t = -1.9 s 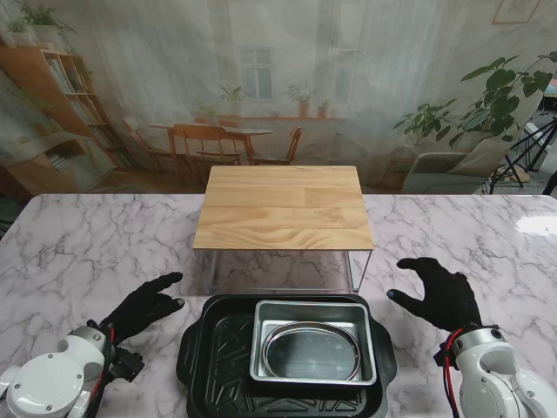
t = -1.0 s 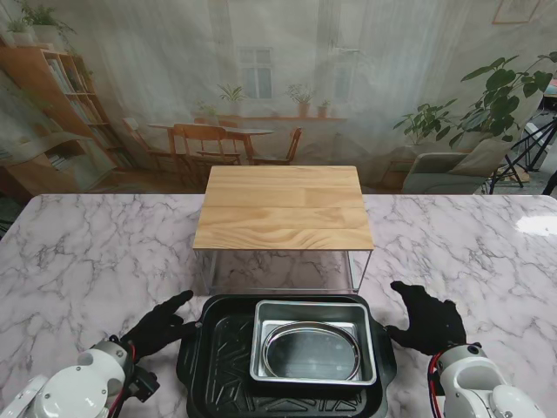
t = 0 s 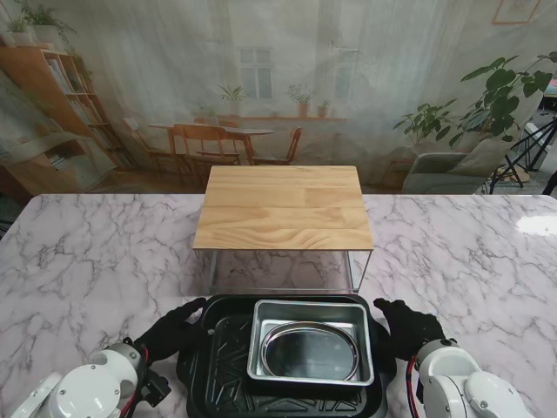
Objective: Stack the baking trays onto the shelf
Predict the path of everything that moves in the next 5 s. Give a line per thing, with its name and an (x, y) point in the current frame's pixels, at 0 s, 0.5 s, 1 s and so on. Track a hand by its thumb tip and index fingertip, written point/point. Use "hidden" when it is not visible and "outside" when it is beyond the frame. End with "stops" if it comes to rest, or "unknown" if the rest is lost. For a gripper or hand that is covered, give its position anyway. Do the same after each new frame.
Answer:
left hand: (211, 332)/(204, 301) (211, 337)/(206, 303) (204, 336)/(196, 306) (201, 341)/(187, 314) (207, 348)/(195, 322) (211, 346)/(200, 319) stops
right hand: (373, 347)/(376, 302) (371, 347)/(374, 303) (371, 347)/(376, 304) (373, 347)/(384, 305) (373, 347)/(386, 306) (371, 346)/(382, 305) (372, 346)/(382, 307) (375, 348)/(388, 307) (376, 352)/(384, 315) (371, 346)/(377, 317) (368, 342)/(373, 313)

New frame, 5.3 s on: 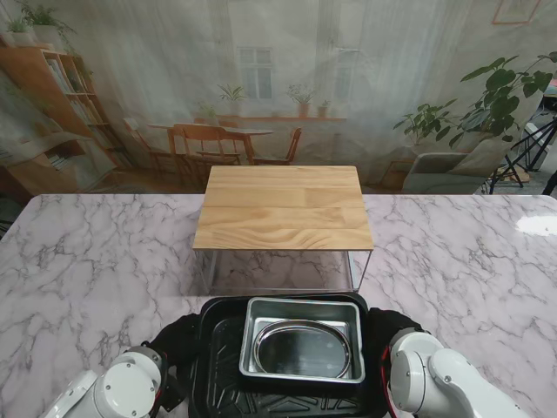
black baking tray: (286, 357) (279, 360) (278, 362) (276, 365) (276, 368) (279, 367) (280, 359) (280, 352) (279, 343) (278, 329) (281, 324)
rectangular steel pan: (302, 340) (296, 343) (295, 344) (294, 347) (294, 351) (297, 350) (298, 342) (298, 336) (298, 326) (299, 317) (301, 344)
kidney-shaped steel dish: (302, 350) (296, 354) (295, 355) (293, 358) (293, 360) (296, 358) (298, 351) (298, 344) (298, 333) (298, 324) (300, 347)
left hand: (206, 345)/(200, 318) (199, 341)/(195, 313) (196, 341)/(192, 315) (193, 339)/(189, 316) (191, 335)/(188, 316) (192, 334)/(188, 315) (191, 327)/(186, 309) (188, 317)/(180, 299) (189, 300)/(178, 282) (190, 280)/(178, 263) (191, 274)/(179, 258)
right hand: (366, 341)/(372, 313) (360, 343)/(367, 315) (359, 344)/(366, 316) (359, 348)/(365, 319) (360, 351)/(367, 322) (363, 347)/(371, 317) (367, 335)/(375, 307) (370, 326)/(378, 299) (372, 315)/(379, 288) (374, 302)/(381, 276) (377, 297)/(384, 272)

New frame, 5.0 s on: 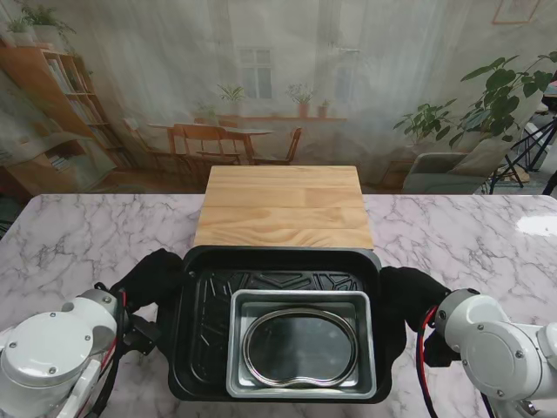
black baking tray: (281, 324) (282, 312) (273, 283) (268, 260) (269, 243) (266, 225) (265, 211) (270, 204) (273, 202) stops
rectangular steel pan: (301, 344) (301, 333) (291, 305) (287, 281) (288, 263) (286, 243) (287, 226) (289, 216) (290, 208) (289, 203) (288, 201)
kidney-shaped steel dish: (300, 347) (299, 335) (291, 307) (288, 284) (290, 266) (288, 247) (288, 233) (290, 227) (291, 223) stops
left hand: (191, 274)/(179, 258) (192, 259)/(181, 241) (184, 228)/(171, 212) (180, 208)/(165, 193) (182, 195)/(165, 180) (184, 178)/(167, 162) (189, 160)/(175, 144) (198, 154)/(187, 137) (206, 152)/(193, 136) (210, 149)/(195, 136) (215, 145)/(198, 137)
right hand: (377, 297)/(384, 272) (379, 286)/(386, 262) (371, 256)/(380, 230) (364, 226)/(373, 200) (360, 204)/(370, 177) (354, 183)/(365, 156) (350, 168)/(361, 143) (350, 162)/(362, 139) (348, 159)/(361, 138) (346, 158)/(360, 136) (342, 159)/(359, 139)

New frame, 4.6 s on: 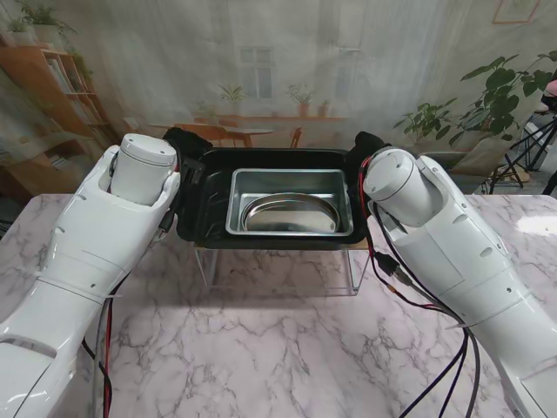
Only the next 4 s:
left hand: (211, 149)/(195, 136) (216, 145)/(198, 137) (223, 135)/(199, 135) (215, 124)/(196, 125) (185, 121)/(179, 118) (149, 119)/(157, 111) (143, 164)/(152, 152) (156, 194)/(162, 182) (165, 206)/(169, 196)
right hand: (346, 158)/(360, 136) (341, 159)/(359, 139) (326, 156)/(345, 140) (331, 155)/(341, 143) (345, 164)/(351, 149) (361, 177)/(366, 156) (361, 204)/(362, 179) (349, 230)/(348, 205) (352, 237)/(351, 212)

